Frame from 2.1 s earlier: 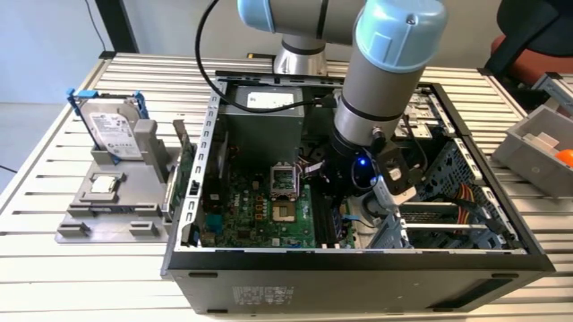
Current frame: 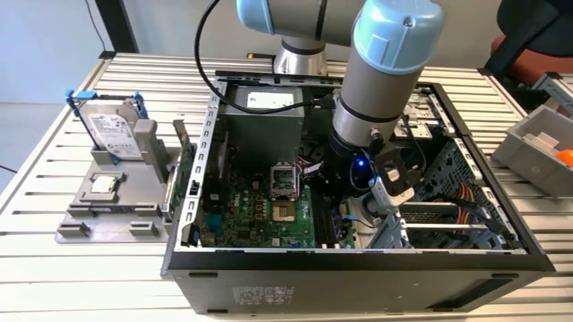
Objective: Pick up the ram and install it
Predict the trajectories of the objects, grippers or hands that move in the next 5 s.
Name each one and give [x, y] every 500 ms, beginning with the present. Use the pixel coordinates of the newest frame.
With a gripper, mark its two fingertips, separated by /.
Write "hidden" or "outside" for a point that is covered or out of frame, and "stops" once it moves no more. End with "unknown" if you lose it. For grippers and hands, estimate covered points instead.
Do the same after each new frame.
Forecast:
gripper: [332, 206]/[332, 206] [332, 206]/[332, 206] [333, 205]/[333, 205] [333, 205]/[333, 205] [333, 206]/[333, 206] [333, 207]/[333, 207] [333, 207]/[333, 207] [359, 204]/[310, 202] [361, 198]/[311, 196] [362, 196]/[312, 194] [335, 199]/[335, 199]

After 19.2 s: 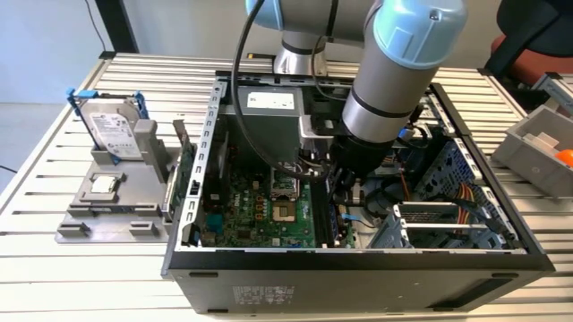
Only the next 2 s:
gripper: [332, 202]/[332, 202] [334, 198]/[334, 198] [337, 191]/[337, 191] [339, 183]/[339, 183] [339, 182]/[339, 182]

